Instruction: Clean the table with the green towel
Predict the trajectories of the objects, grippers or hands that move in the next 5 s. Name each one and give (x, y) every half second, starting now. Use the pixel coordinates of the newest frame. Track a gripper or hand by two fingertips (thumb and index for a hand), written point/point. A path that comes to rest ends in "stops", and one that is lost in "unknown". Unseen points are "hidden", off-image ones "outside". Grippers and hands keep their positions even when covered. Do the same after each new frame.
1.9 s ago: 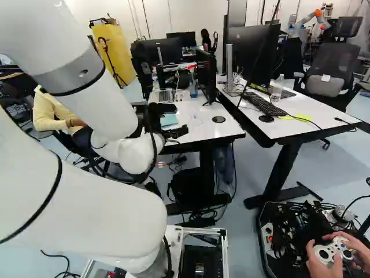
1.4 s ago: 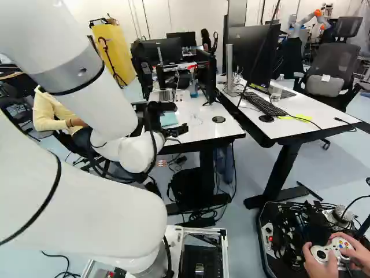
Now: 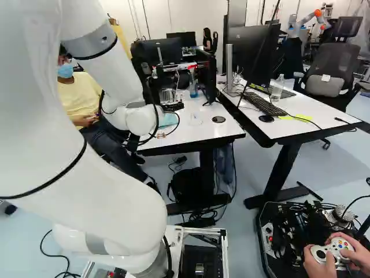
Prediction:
silver game controller: (332, 253) (331, 252) (331, 252) (331, 252) (331, 252) (332, 252) (332, 251) (332, 250) (332, 250) (332, 249) (332, 243)
operator's left hand: (329, 251)/(310, 245) (329, 251)/(310, 245) (329, 251)/(310, 244) (328, 251)/(309, 244) (330, 252)/(309, 244) (333, 253)/(310, 244) (334, 253)/(311, 244) (332, 253)/(311, 243) (327, 252)/(311, 241) (324, 250)/(310, 238) (327, 247)/(304, 229)
operator's right hand: (341, 251)/(328, 239) (341, 251)/(325, 239) (341, 251)/(324, 240) (341, 252)/(324, 240) (341, 252)/(324, 240) (341, 252)/(324, 239) (341, 252)/(324, 239) (341, 249)/(324, 238) (341, 244)/(324, 235) (343, 239)/(323, 230) (349, 233)/(324, 217)
robot's right gripper: (157, 106)/(181, 105) (156, 107)/(178, 106) (154, 108)/(176, 107) (153, 108)/(173, 106) (152, 107)/(172, 105) (153, 110)/(172, 108) (153, 114)/(172, 112) (153, 118)/(173, 116) (154, 121)/(173, 119) (154, 124)/(173, 122) (154, 126)/(173, 124)

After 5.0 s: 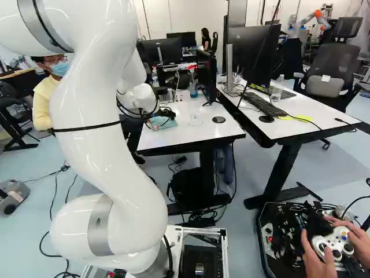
silver game controller: (332, 243) (348, 233) (352, 231) (328, 238) (315, 245) (316, 246) (317, 248) (318, 249) (318, 249) (318, 246) (305, 224)
operator's left hand: (327, 247)/(304, 229) (296, 250)/(276, 236) (288, 245)/(270, 231) (293, 237)/(281, 230) (298, 237)/(290, 234) (303, 241)/(290, 234) (308, 245)/(291, 234) (310, 246)/(293, 235) (304, 244)/(292, 236) (290, 239)/(288, 237) (281, 226)/(282, 224)
operator's right hand: (349, 233)/(324, 217) (362, 222)/(340, 198) (367, 220)/(345, 195) (339, 227)/(323, 210) (322, 235)/(310, 223) (322, 241)/(310, 227) (323, 246)/(311, 232) (324, 247)/(312, 232) (329, 243)/(312, 229) (336, 239)/(322, 227) (322, 229)/(317, 214)
robot's right gripper: (154, 126)/(173, 124) (154, 126)/(173, 124) (154, 126)/(173, 124) (154, 126)/(173, 124) (154, 126)/(173, 124) (154, 126)/(173, 124) (154, 124)/(173, 122) (153, 113)/(173, 112) (153, 109)/(172, 107) stops

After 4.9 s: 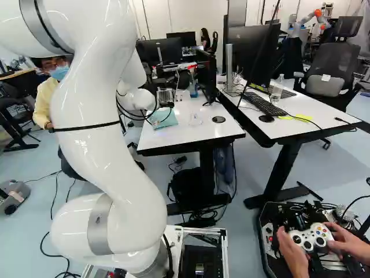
silver game controller: (311, 239) (280, 164) (229, 127) (224, 125) stops
operator's left hand: (283, 231)/(282, 227) (273, 210)/(286, 214) (276, 215)/(287, 221) (273, 218)/(283, 224) (289, 229)/(294, 232) (304, 241)/(305, 240) (314, 250)/(311, 248) (325, 251)/(321, 251) (334, 254)/(330, 254) (335, 256)/(329, 255) (334, 258)/(326, 256)
operator's right hand: (328, 243)/(324, 224) (295, 170)/(289, 175) (239, 123)/(238, 132) (233, 122)/(236, 122) (266, 176)/(266, 178) (300, 230)/(297, 234) (315, 253)/(309, 257) (329, 256)/(323, 254) (340, 260)/(330, 248) (339, 264)/(330, 246) (337, 264)/(328, 250)
hand of person in maroon shirt on the right: outside outside outside outside outside (43, 152)/(46, 157) (57, 153)/(58, 159) (71, 170)/(70, 180) outside outside outside

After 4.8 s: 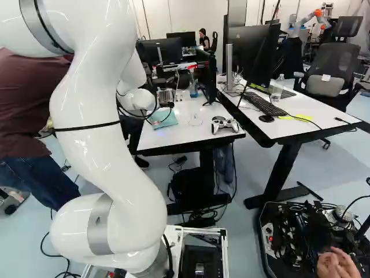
operator's left hand: (334, 255)/(327, 254) (334, 262)/(325, 259) (332, 263)/(324, 261) (334, 266)/(326, 263) (330, 267)/(323, 264) (329, 267)/(323, 261) (328, 266)/(323, 260) (332, 264)/(325, 259) (330, 266)/(324, 261) (329, 264)/(324, 260) (329, 262)/(324, 259)
operator's right hand: (338, 266)/(331, 247) (336, 262)/(322, 253) (335, 259)/(320, 254) (334, 260)/(321, 250) (330, 262)/(316, 251) (330, 262)/(315, 251) (330, 262)/(314, 254) (332, 260)/(319, 254) (330, 261)/(317, 253) (330, 262)/(320, 256) (331, 262)/(323, 259)

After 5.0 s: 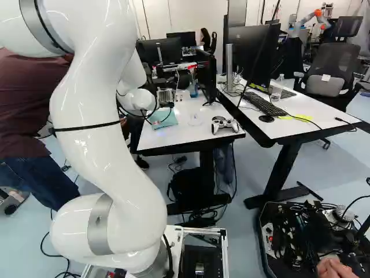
operator's left hand: (329, 262)/(324, 259) (338, 264)/(333, 259) (343, 264)/(337, 258) (343, 264)/(337, 256) (343, 262)/(337, 253) (347, 262)/(335, 240) (346, 266)/(337, 243) (343, 267)/(340, 248) (346, 244)/(336, 241) (344, 247)/(339, 245) (336, 260)/(326, 254)
operator's right hand: (331, 262)/(323, 259) (342, 263)/(333, 257) (348, 263)/(338, 257) (348, 263)/(337, 256) (348, 262)/(336, 253) (351, 261)/(340, 252) (351, 265)/(342, 258) (349, 266)/(339, 258) (351, 265)/(346, 260) (350, 265)/(323, 265) (342, 266)/(328, 259)

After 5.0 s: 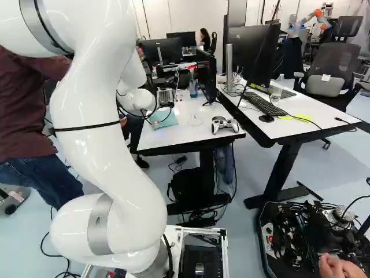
silver game controller: (225, 125) (225, 125) (225, 125) (216, 121) (158, 63) hidden (35, 96) (33, 96) stops
operator's left hand: (336, 260)/(326, 254) (336, 262)/(324, 257) (335, 264)/(323, 260) (331, 264)/(317, 260) (328, 258)/(317, 260) (330, 260)/(318, 262) (330, 264)/(317, 263) stops
operator's right hand: (342, 266)/(328, 259) (339, 264)/(323, 259) (336, 262)/(317, 259) (329, 261)/(309, 259) (332, 262)/(316, 247) (334, 263)/(318, 247) (332, 261)/(316, 251) (331, 260)/(316, 252) stops
hand of person in maroon shirt on the right: (138, 56)/(143, 54) (172, 88)/(180, 89) (207, 120)/(218, 123) (204, 120)/(214, 123) (152, 65)/(159, 61) (83, 66)/(90, 68) (40, 82)/(51, 91) (29, 87)/(43, 95) (27, 88)/(40, 95) stops
robot's right gripper: (153, 109)/(172, 107) (153, 109)/(172, 107) (153, 109)/(172, 107) (153, 109)/(172, 107) (153, 109)/(172, 107) (153, 109)/(172, 107) (153, 109)/(172, 107) (153, 110)/(172, 108) (153, 120)/(173, 119) (152, 130)/(172, 131) (153, 126)/(173, 128)

